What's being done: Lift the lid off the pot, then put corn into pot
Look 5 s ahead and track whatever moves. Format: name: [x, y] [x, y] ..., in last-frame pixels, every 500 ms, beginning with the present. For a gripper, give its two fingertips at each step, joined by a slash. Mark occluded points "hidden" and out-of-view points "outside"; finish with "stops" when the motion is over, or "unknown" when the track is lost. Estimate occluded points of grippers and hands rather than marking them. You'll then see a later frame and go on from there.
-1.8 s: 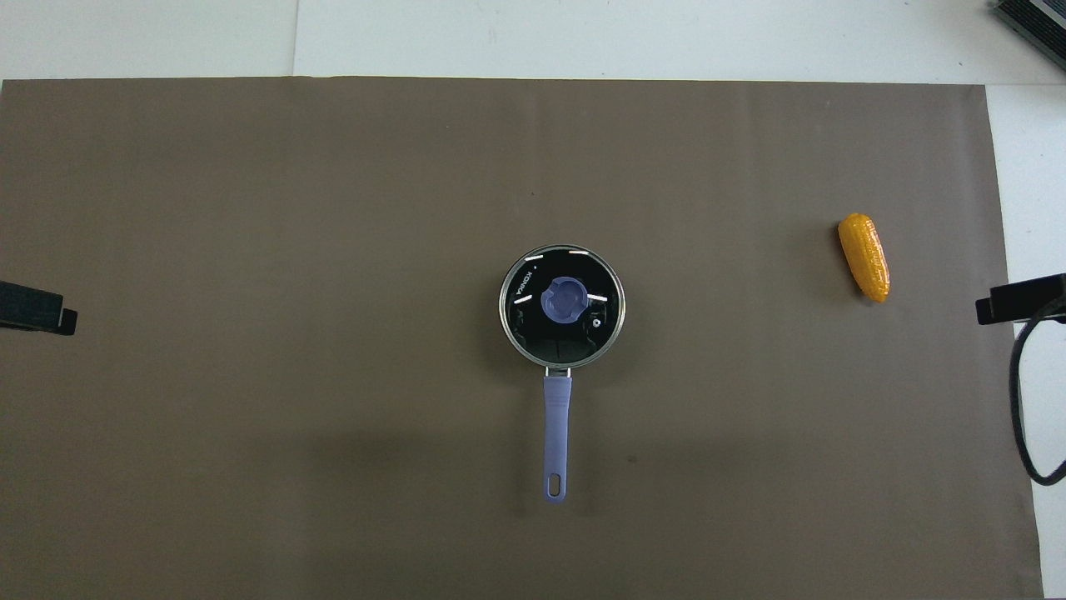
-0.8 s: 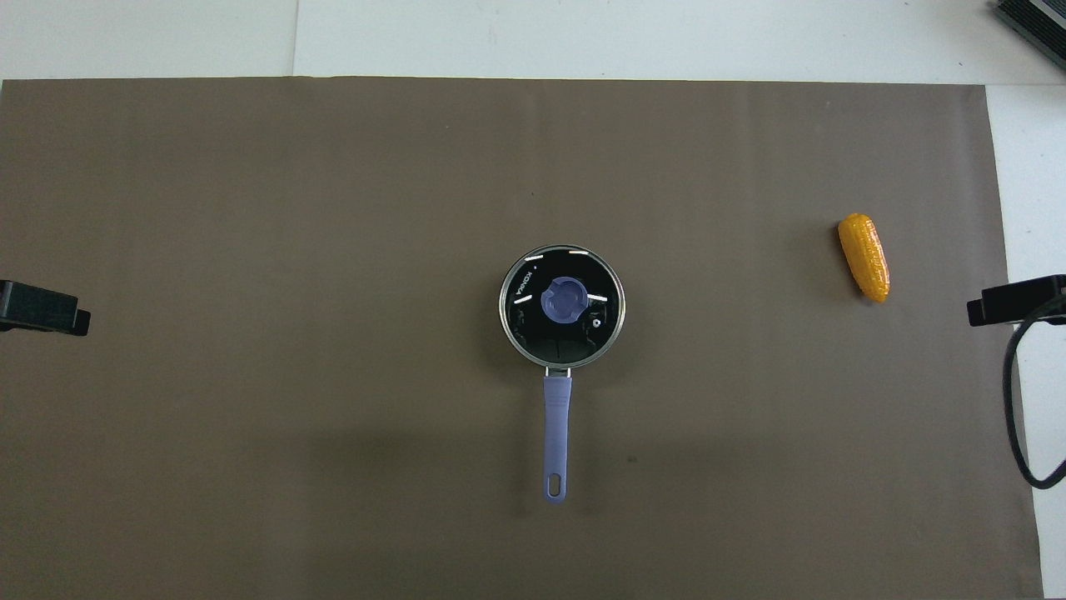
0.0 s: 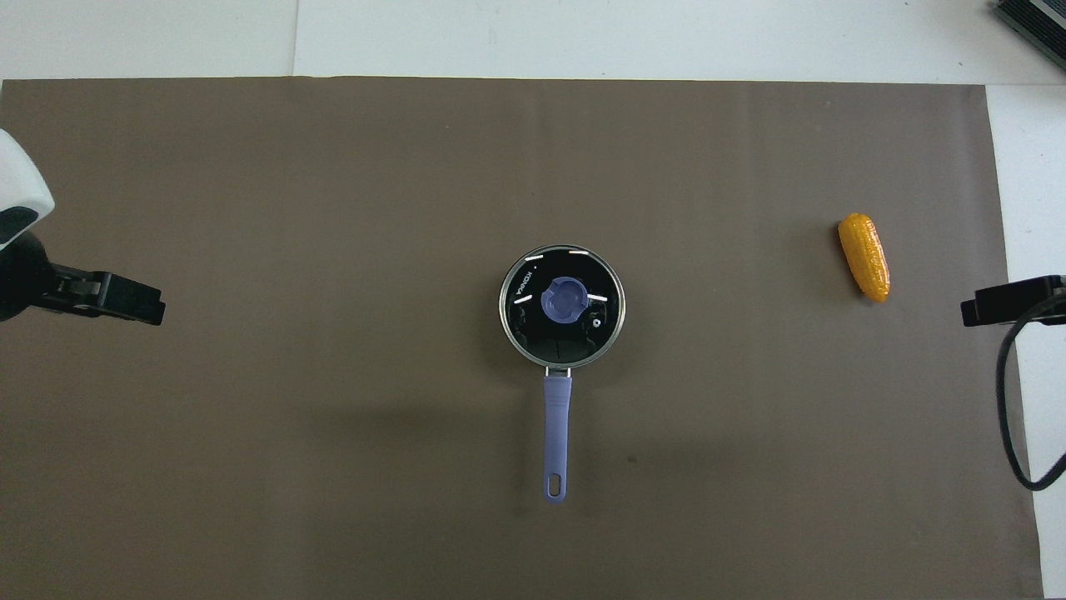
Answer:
robot's left gripper: [147, 315]/[54, 306] [235, 296]/[148, 286] [337, 286]/[256, 279] [425, 288]/[350, 287] [524, 296]/[453, 300] [575, 299]/[507, 307] [600, 294]/[537, 304] [600, 290]/[536, 300] [600, 283]/[537, 296] [593, 289]/[534, 301] [583, 289]/[539, 298]
robot's right gripper: outside/[972, 313] outside/[969, 313] outside/[988, 316] outside/[988, 305] [1015, 275]/[940, 272] [961, 241]/[895, 240] [922, 232]/[861, 240] [899, 218]/[843, 239] [889, 228]/[835, 248] [868, 248]/[843, 257] [882, 238]/[859, 245]

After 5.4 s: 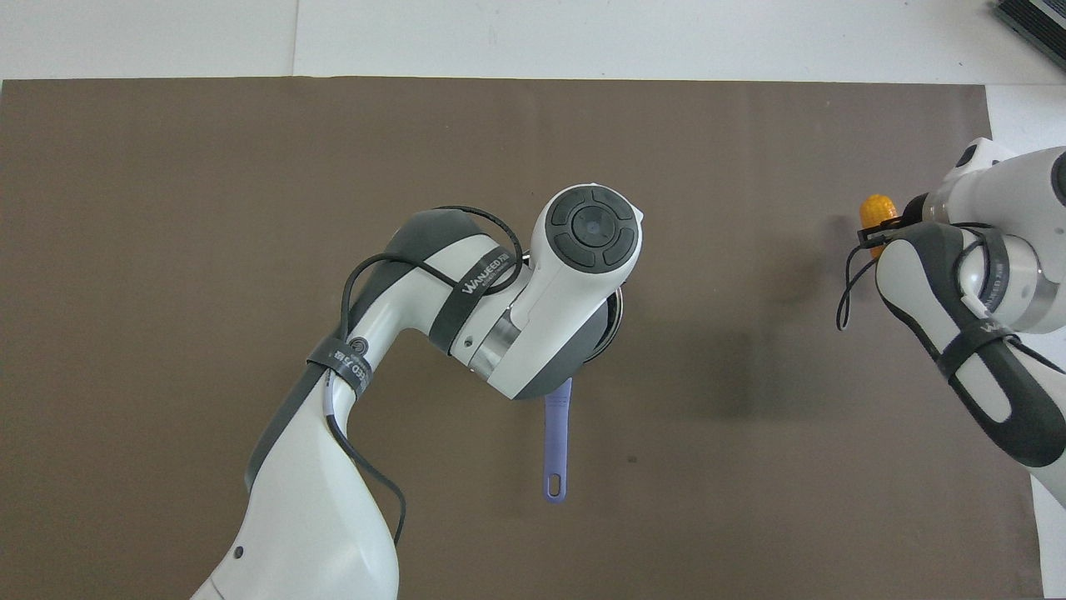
glass lid with blue knob: [558, 300] [534, 286] [418, 261] [346, 253] [278, 268] [235, 299] [231, 313] stops
yellow corn cob: [884, 243] [916, 235] [867, 248] [818, 255] [743, 261] [638, 275] [581, 295] [564, 310] stops
robot's left gripper: [579, 283]/[536, 294] [549, 262]/[502, 273] [435, 237]/[387, 239] [323, 244]/[277, 240] [245, 274]/[202, 265] [236, 298]/[195, 290] [245, 305]/[188, 293] [224, 278]/[160, 264] [179, 260]/[104, 249] [117, 276]/[28, 272] [104, 313]/[10, 313]
robot's right gripper: [909, 219]/[884, 224] [919, 226]/[891, 227] [876, 244]/[847, 241] [783, 255]/[753, 247] [697, 256]/[669, 246] [642, 266]/[615, 257] [595, 286]/[569, 279] [573, 299]/[548, 294] stops

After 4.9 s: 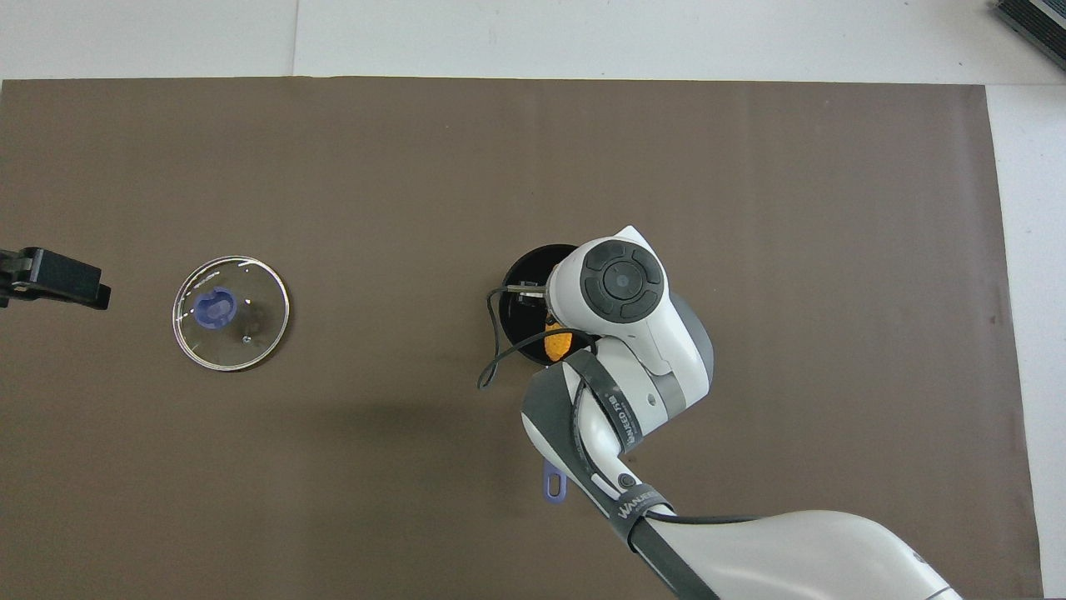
robot's right gripper: [573, 302]/[548, 299] [576, 302]/[545, 298] [579, 297]/[540, 292] [634, 264]/[588, 258] [761, 288]/[697, 284] [945, 305]/[861, 300] [1042, 281]/[948, 271] outside/[1030, 298] outside/[1018, 299] outside/[1010, 297] outside/[999, 294]

